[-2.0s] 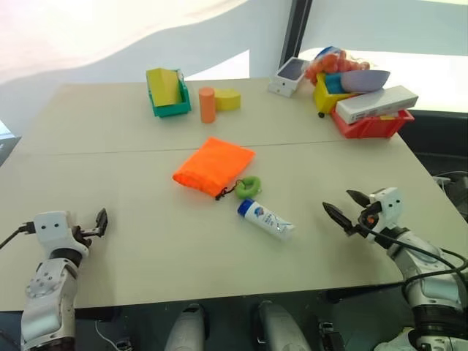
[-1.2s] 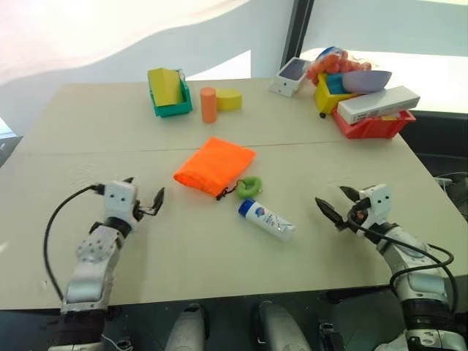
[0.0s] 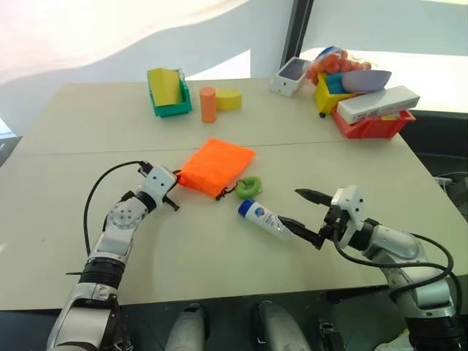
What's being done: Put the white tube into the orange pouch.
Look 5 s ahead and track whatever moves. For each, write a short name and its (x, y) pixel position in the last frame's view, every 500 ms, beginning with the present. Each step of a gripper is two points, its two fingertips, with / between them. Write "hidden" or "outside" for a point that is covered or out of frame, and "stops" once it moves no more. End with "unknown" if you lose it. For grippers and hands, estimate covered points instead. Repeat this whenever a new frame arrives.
orange drawstring pouch: (215, 167) (195, 180) (194, 181) (193, 181) (195, 181) (195, 175) stops
white tube with blue cap: (266, 219) (266, 219) (264, 218) (261, 218) (212, 219) (210, 213) (218, 200) (218, 196) (216, 191) (226, 206) (223, 212)
green ring: (249, 187) (242, 189) (241, 189) (239, 189) (241, 189) (239, 189) (239, 189) (238, 188) (235, 187) stops
left gripper: (181, 175)/(181, 170) (160, 203)/(158, 197) (165, 201)/(162, 196) (169, 200)/(165, 196) (171, 198)/(167, 193) (176, 189)/(172, 184) (185, 193)/(181, 189) (197, 197)/(193, 194) (202, 198)/(199, 195) (197, 192)/(195, 189) (191, 193)/(189, 190)
right gripper: (278, 216)/(295, 190) (266, 235)/(282, 209) (264, 232)/(278, 212) (262, 229)/(273, 216) (214, 231)/(225, 215) (211, 224)/(222, 210) (215, 209)/(227, 198) (216, 205)/(228, 195) (213, 200)/(226, 190) (226, 218)/(239, 206) (223, 224)/(237, 212)

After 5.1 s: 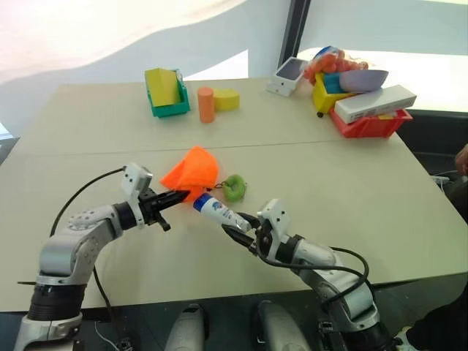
white tube with blue cap: (222, 213) (218, 213) (212, 213) (208, 214) (214, 203) (224, 193) (218, 193) (214, 190) (217, 183) (215, 179) hidden
left gripper: (190, 193)/(188, 190) (183, 192)/(180, 189) (176, 195)/(173, 191) (173, 193)/(170, 189) (183, 190)/(179, 186) (189, 189)/(185, 185) (189, 188)/(186, 184) (193, 188)/(189, 184) (205, 191)/(201, 188) (220, 201)/(216, 198) (218, 204)/(215, 201)
right gripper: (222, 224)/(236, 213) (219, 226)/(233, 212) (213, 226)/(227, 212) (209, 225)/(222, 211) (214, 213)/(228, 201) (223, 204)/(237, 193) (218, 206)/(234, 194) (214, 202)/(230, 190) (217, 193)/(230, 182) (214, 189)/(225, 178) (201, 191)/(211, 177)

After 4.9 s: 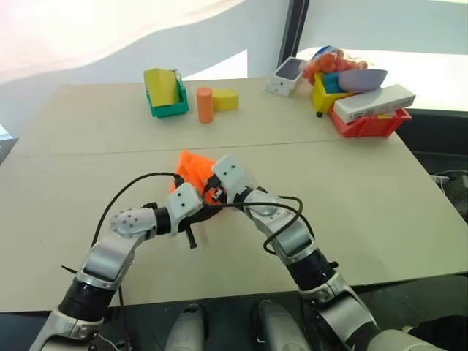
orange drawstring pouch: (197, 177) (196, 176) (193, 177) (190, 175) (187, 182) (182, 186) (182, 184) (189, 186) stops
green ring: hidden hidden (233, 186) hidden (232, 186) (223, 192) (225, 190) (258, 186) (255, 185) (252, 183) (250, 182)
left gripper: (223, 207)/(219, 203) (199, 192)/(195, 189) (197, 187)/(194, 184) (192, 195)/(189, 193) (170, 207)/(167, 204) (151, 207)/(144, 197) (148, 181)/(131, 170) (171, 183)/(156, 170) (198, 195)/(189, 179) (217, 209)/(216, 190) (225, 217)/(227, 197)
right gripper: (203, 188)/(211, 178) (195, 202)/(215, 176) (208, 205)/(213, 200) (198, 186)/(203, 182) (219, 201)/(223, 197) (217, 205)/(228, 184) (229, 200)/(233, 195) (260, 197)/(264, 193) (257, 196)/(261, 192) (254, 194)/(258, 190) (252, 194)/(256, 189)

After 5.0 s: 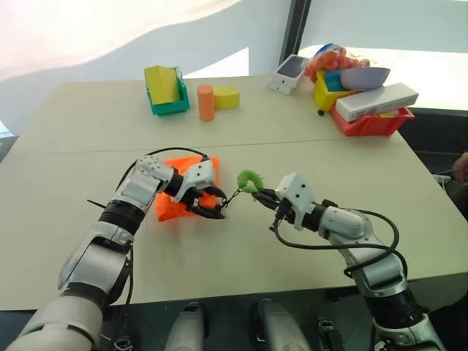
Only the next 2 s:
green ring: (250, 182) (256, 181) (271, 178) (266, 192) (266, 194)
left gripper: (225, 217)/(227, 197) (221, 212)/(221, 204) (212, 216)/(212, 209) (208, 216)/(207, 192) (158, 190)/(139, 176)
right gripper: (252, 194)/(256, 189) (258, 191)/(262, 187) (274, 185)/(278, 182) (263, 202)/(273, 181) (275, 202)/(294, 179)

